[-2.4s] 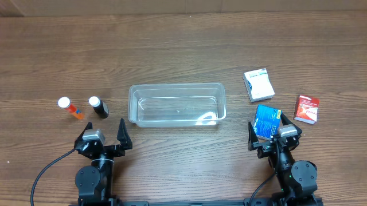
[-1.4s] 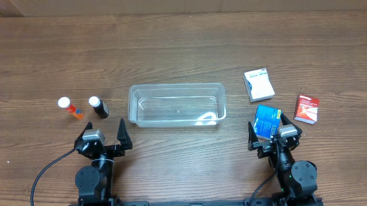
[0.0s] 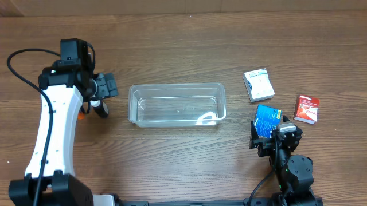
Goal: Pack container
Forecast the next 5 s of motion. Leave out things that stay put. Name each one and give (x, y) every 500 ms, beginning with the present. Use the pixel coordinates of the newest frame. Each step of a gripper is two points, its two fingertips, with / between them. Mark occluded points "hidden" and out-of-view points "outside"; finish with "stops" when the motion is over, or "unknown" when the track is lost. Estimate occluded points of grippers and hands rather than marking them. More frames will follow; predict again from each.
dark bottle with white cap: (99, 108) (99, 108) (105, 98) (123, 86) (141, 94) (144, 103) stops
orange tube with white cap: (71, 108) (71, 108) (71, 108) hidden (71, 108) (71, 108) (71, 108) (71, 108) (71, 108) (83, 105) (112, 98)
robot's left gripper: (81, 96)/(111, 88) (91, 105)/(111, 99) (97, 104)/(104, 101) (119, 80)/(127, 79) (134, 92)/(141, 91) (141, 99)/(147, 98) (104, 82)/(138, 77) (49, 109)/(77, 92) (63, 111)/(82, 101) (66, 109)/(71, 106) (101, 95)/(105, 94)

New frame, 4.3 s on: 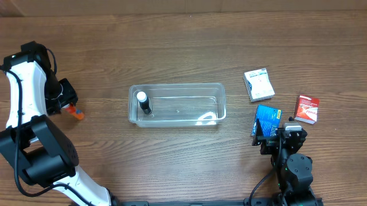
orange tube with white cap: (71, 108) (100, 101) (125, 106) (134, 114) stops
blue box: (267, 121) (267, 121) (267, 121) (267, 121) (267, 121) (267, 121) (266, 122) (266, 123) (267, 124) (267, 125) (257, 108)
robot's left gripper: (61, 112)/(74, 104) (80, 101)/(83, 99) (122, 109)/(126, 108) (132, 115)/(136, 114) (128, 113)/(142, 110) (64, 97)/(94, 82) (67, 109)/(96, 94) stops
robot's right gripper: (258, 120)/(289, 119) (258, 120)/(289, 119) (258, 120)/(289, 119) (258, 120)/(289, 119) (258, 120)/(289, 119) (258, 120)/(289, 119) (260, 119)/(292, 118) (263, 101)/(295, 103) (262, 103)/(290, 113) (254, 117)/(280, 125) (257, 122)/(277, 128)

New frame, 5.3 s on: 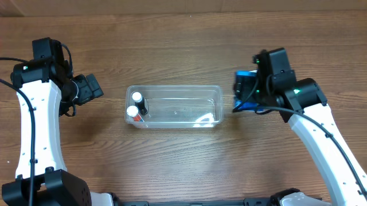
blue box: (248, 90) (204, 105) (201, 109) stops
white box: (259, 85) (259, 85) (259, 85) (259, 85) (259, 82) (262, 73) (195, 85) (179, 108) stops
robot's right gripper: (235, 86)/(257, 88) (193, 102)/(213, 101) (200, 82)/(231, 81) (263, 71)/(291, 70) (246, 87)/(269, 84) (251, 91)/(266, 90) (176, 92)/(194, 89) (168, 107)/(186, 105) (191, 86)/(221, 86) (311, 87)/(338, 101) (293, 99)/(318, 111)

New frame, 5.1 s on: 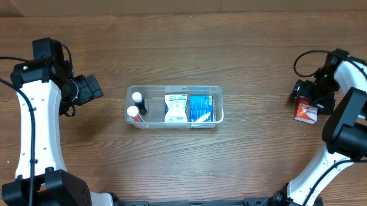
red box: (307, 109) (304, 111) (271, 110) (235, 110) (199, 109) stops
robot's left gripper: (69, 108)/(98, 94) (69, 108)/(98, 94) (69, 108)/(98, 94) (69, 108)/(98, 94) (69, 108)/(98, 94) (59, 108)/(90, 97) (61, 116)/(96, 106) (65, 147)/(101, 136) stops
robot's right gripper: (292, 101)/(316, 113) (295, 105)/(311, 112) (229, 71)/(249, 71) (186, 102)/(203, 101) (187, 108)/(214, 107) (277, 49)/(307, 64) (292, 75)/(323, 91) (275, 106)/(304, 119) (280, 107)/(309, 121) (266, 113)/(294, 114) (258, 117)/(289, 113)

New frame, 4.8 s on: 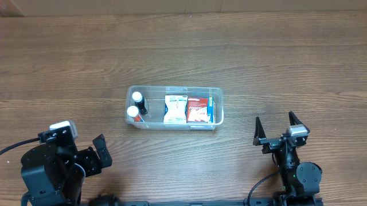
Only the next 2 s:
robot's left gripper: (66, 147)/(102, 137) (66, 148)/(102, 137) (87, 130)/(121, 128) (97, 121)/(127, 120) (97, 121)/(127, 120)

